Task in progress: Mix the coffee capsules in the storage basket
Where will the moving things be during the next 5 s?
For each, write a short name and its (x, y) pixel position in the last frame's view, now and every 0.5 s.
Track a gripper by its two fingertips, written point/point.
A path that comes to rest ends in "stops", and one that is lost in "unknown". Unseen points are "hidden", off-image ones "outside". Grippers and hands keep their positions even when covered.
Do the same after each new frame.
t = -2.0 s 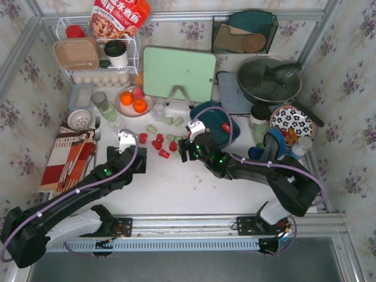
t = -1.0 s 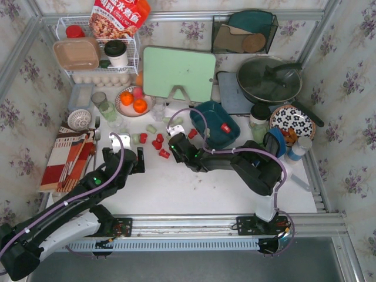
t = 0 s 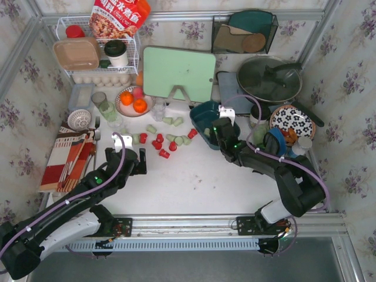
green coffee capsule: (186, 140) hidden hidden hidden hidden hidden hidden hidden hidden (223, 139) hidden
robot's left gripper: (122, 160)/(144, 161) (122, 160)/(144, 160) (123, 160)/(144, 160) (122, 158)/(143, 159) (122, 159)/(143, 159) (122, 158)/(143, 159) (122, 158)/(143, 159) (122, 158)/(143, 159) (121, 159)/(143, 160) (114, 159)/(136, 158) (117, 158)/(131, 155)
robot's right gripper: (214, 134)/(224, 134) (211, 134)/(224, 133) (182, 136)/(194, 129) (176, 144)/(184, 135) (176, 145)/(183, 137) (176, 146)/(183, 138) (180, 143)/(185, 139) (199, 128)/(206, 125) (214, 131)/(227, 129) (215, 134)/(229, 131) (216, 135)/(229, 133)

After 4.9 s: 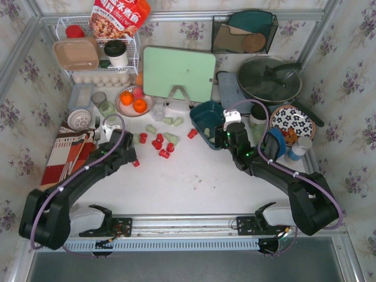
red coffee capsule: hidden (123, 155) (123, 154) hidden (201, 110) (202, 113) (203, 117) (205, 122) stops
robot's left gripper: (114, 160)/(131, 156) (121, 158)/(129, 155) (123, 154)/(126, 153) (132, 144)/(136, 143) (179, 119)/(183, 119) (206, 113)/(212, 115) (189, 111)/(207, 116) (148, 120)/(169, 123) (122, 158)/(142, 154) (122, 169)/(140, 166) (129, 163)/(139, 161)
robot's right gripper: (216, 135)/(230, 133) (216, 135)/(229, 133) (216, 135)/(229, 132) (216, 135)/(230, 132) (230, 133)/(245, 133) (233, 131)/(248, 132) (232, 130)/(247, 131) (229, 128)/(251, 129) (233, 130)/(253, 133) stops

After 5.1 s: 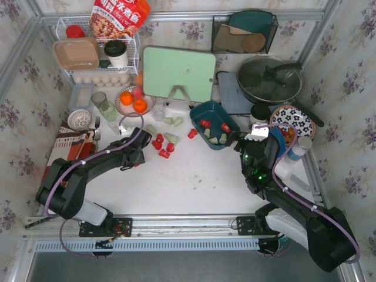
red coffee capsule: (135, 161) hidden hidden (193, 113) (206, 116) (205, 123) (203, 129) stops
robot's left gripper: (130, 163)/(138, 161) (133, 159)/(137, 158) (152, 136)/(157, 136) (189, 116)/(193, 117) (204, 118)/(208, 119) (202, 120)/(208, 122) (194, 119)/(205, 122) (155, 138)/(170, 139) (138, 163)/(154, 160) (130, 166)/(150, 163) (128, 165)/(148, 163)
robot's right gripper: (231, 130)/(252, 133) (231, 130)/(251, 133) (232, 130)/(252, 133) (232, 130)/(253, 133) (232, 130)/(253, 134) (232, 130)/(253, 134) (231, 130)/(251, 134) (208, 135)/(226, 132) (189, 137)/(205, 130) (169, 137)/(184, 131) (166, 139)/(179, 135)

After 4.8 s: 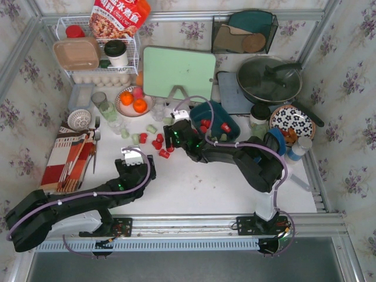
robot's right gripper: (165, 138)/(179, 134) (168, 138)/(178, 136) (171, 137)/(179, 135) (189, 128)/(197, 127) (211, 127)/(221, 127) (198, 128)/(210, 127) (167, 145)/(179, 139) (165, 148)/(175, 144) (167, 148)/(173, 145) (175, 136)/(179, 134) (210, 122)/(215, 122)

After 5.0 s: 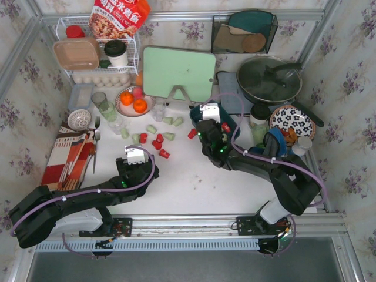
red coffee capsule: (164, 154) (164, 154) (164, 154) (164, 154) (164, 154) hidden hidden hidden hidden hidden (223, 131)
robot's left gripper: (127, 164)/(148, 162) (128, 164)/(148, 162) (128, 164)/(148, 162) (128, 164)/(149, 162) (128, 164)/(148, 162) (128, 164)/(148, 162) (127, 164)/(148, 162) (127, 164)/(148, 162) (127, 161)/(148, 159) (135, 149)/(156, 149) (149, 143)/(167, 144)
robot's right gripper: (212, 123)/(217, 122) (217, 132)/(226, 133) (211, 129)/(227, 129) (177, 142)/(187, 135) (162, 158)/(169, 150) (165, 154)/(167, 152) (187, 133)/(191, 131) (222, 131)/(227, 131) (218, 131)/(230, 132) (217, 132)/(231, 132) (220, 136)/(233, 135)

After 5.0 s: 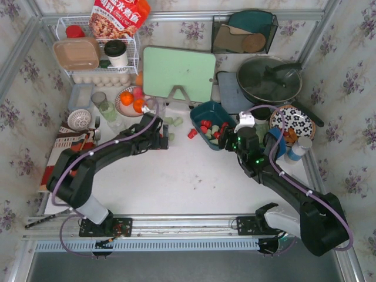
red coffee capsule: (157, 145) (158, 146) (157, 146) hidden hidden hidden (212, 127) stops
robot's left gripper: (148, 144)/(166, 145) (153, 145)/(167, 145) (151, 146)/(161, 146) (155, 144)/(162, 144) (186, 126)/(193, 129) (206, 124)/(216, 128) (179, 118)/(193, 122) (127, 130)/(141, 129) (116, 133)/(129, 130) (121, 131)/(126, 130) (123, 136)/(128, 135)
robot's right gripper: (219, 136)/(233, 136) (221, 136)/(234, 136) (221, 137)/(234, 136) (221, 137)/(234, 136) (228, 136)/(242, 137) (231, 135)/(245, 136) (229, 135)/(243, 136) stops

